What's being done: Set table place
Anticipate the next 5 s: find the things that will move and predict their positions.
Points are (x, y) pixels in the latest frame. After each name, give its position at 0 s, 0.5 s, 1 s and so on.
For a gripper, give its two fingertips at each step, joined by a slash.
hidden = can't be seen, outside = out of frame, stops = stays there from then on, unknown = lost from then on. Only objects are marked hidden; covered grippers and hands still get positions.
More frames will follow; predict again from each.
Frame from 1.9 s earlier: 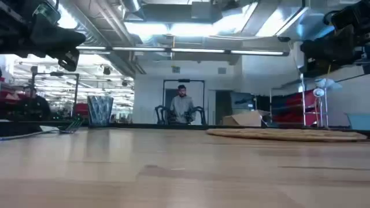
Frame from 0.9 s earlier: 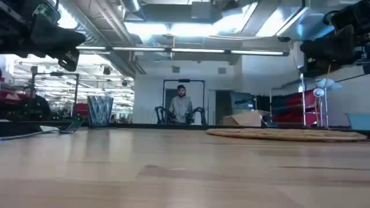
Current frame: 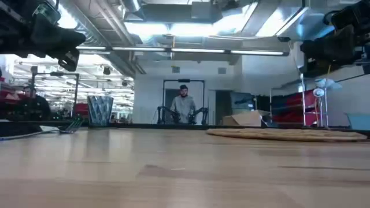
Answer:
left gripper: (83, 36)/(86, 39) (83, 36)/(86, 39) (83, 36)/(86, 39) outside (101, 10)/(105, 10) (87, 37)/(91, 37) (64, 82)/(68, 82) (46, 118)/(54, 118) (46, 125)/(61, 124) (51, 130)/(65, 130) (53, 131)/(65, 132)

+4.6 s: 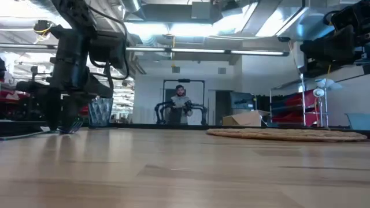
metal fork: (42, 132) (42, 132) (44, 132) (57, 130) (81, 126) (107, 118) (128, 119) (132, 123) (129, 124) stops
left gripper: (53, 131)/(65, 131) (54, 131)/(65, 132) (56, 133)/(64, 133) (73, 130)/(78, 130) (95, 124)/(99, 124) (111, 115)/(114, 114) (131, 116)/(134, 116) (136, 123)/(139, 123) stops

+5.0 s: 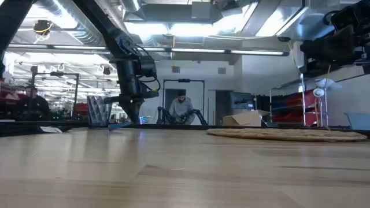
metal fork: (129, 124) (131, 127) (131, 127) (131, 127) (131, 127) (131, 127) (127, 128) (123, 129) stops
left gripper: (135, 124)/(138, 124) (131, 124)/(139, 123) (136, 124)/(143, 123) (137, 124)/(142, 123) (144, 123)/(147, 122) (147, 125)/(150, 125) (141, 126)/(144, 126) (135, 127)/(138, 127) (150, 122)/(153, 121) (164, 107)/(166, 106) (197, 56)/(200, 54)

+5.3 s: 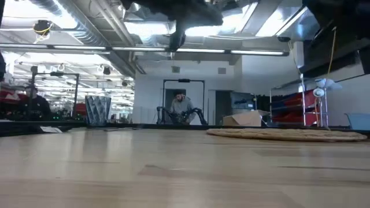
folded black napkin: (14, 131) (14, 131) (14, 131) (14, 131) (14, 131) (14, 131) (14, 131) (20, 131) (28, 133) (31, 133) (35, 136)
left gripper: (219, 22)/(222, 21) outside (115, 23)/(118, 23) (64, 43)/(66, 43) outside outside outside (0, 127)/(0, 127) (25, 127)/(28, 127) (47, 128)/(52, 128) (48, 133)/(53, 133)

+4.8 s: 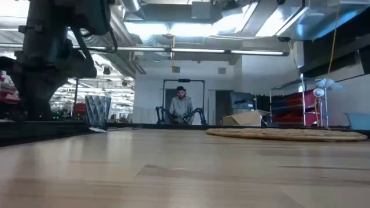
folded black napkin: (31, 133) (39, 138) (78, 144) (101, 147) (113, 147) (164, 148) (171, 145) (176, 144) stops
left gripper: (36, 129)/(40, 129) (64, 138)/(69, 138) (106, 122)/(110, 121) (115, 115)/(120, 114) (94, 129)/(99, 129) (133, 141)/(138, 140) (156, 132)/(161, 131) (184, 117)/(189, 115) (220, 86)/(224, 84) outside outside

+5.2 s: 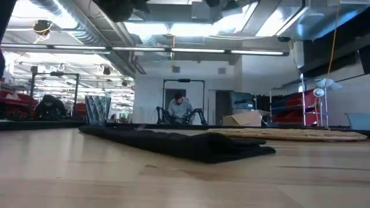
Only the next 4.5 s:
left gripper: outside outside outside outside outside outside outside (169, 95)/(175, 93) (177, 101)/(188, 100) (182, 115)/(196, 113)

